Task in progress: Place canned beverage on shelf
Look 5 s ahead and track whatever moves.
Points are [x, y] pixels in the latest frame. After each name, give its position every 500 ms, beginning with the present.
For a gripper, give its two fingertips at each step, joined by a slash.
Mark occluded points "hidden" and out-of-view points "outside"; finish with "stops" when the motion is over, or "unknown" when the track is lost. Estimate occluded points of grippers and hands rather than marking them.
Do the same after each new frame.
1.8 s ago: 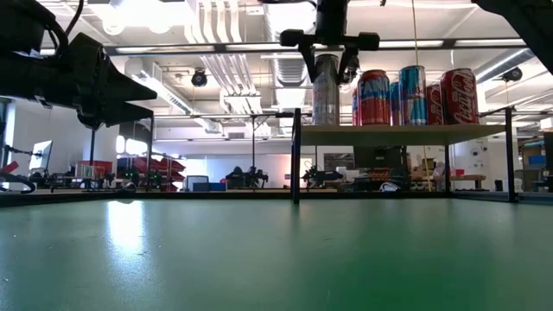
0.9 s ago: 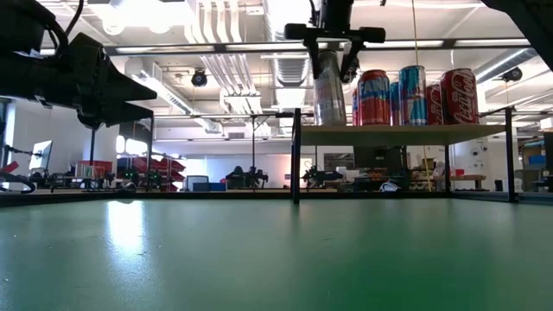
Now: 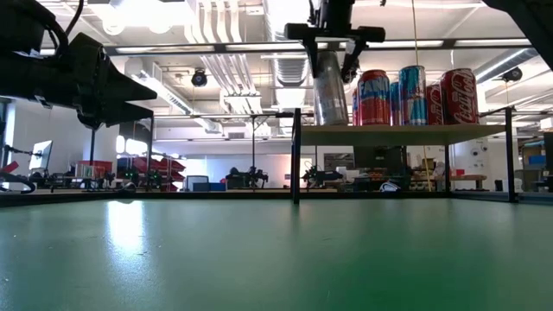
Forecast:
robot's right gripper: [317, 78]/[343, 80] [316, 78]/[343, 80] [319, 79]/[345, 81] [319, 81]/[344, 82] [316, 81]/[344, 82] [315, 64]/[349, 70] [340, 12]/[376, 35] [369, 11]/[383, 60] [393, 43]/[385, 82] [419, 60]/[402, 87] [438, 62]/[418, 89]

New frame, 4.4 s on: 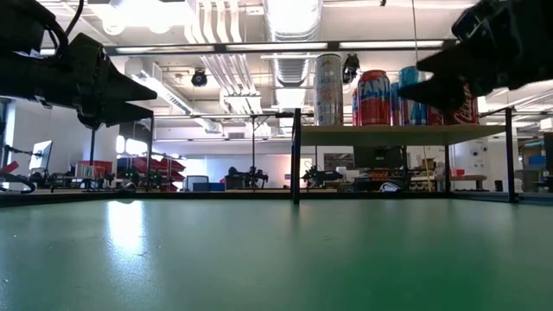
robot's right gripper: [415, 49]/[395, 77] [429, 63]/[413, 89] [443, 58]/[423, 85] stops

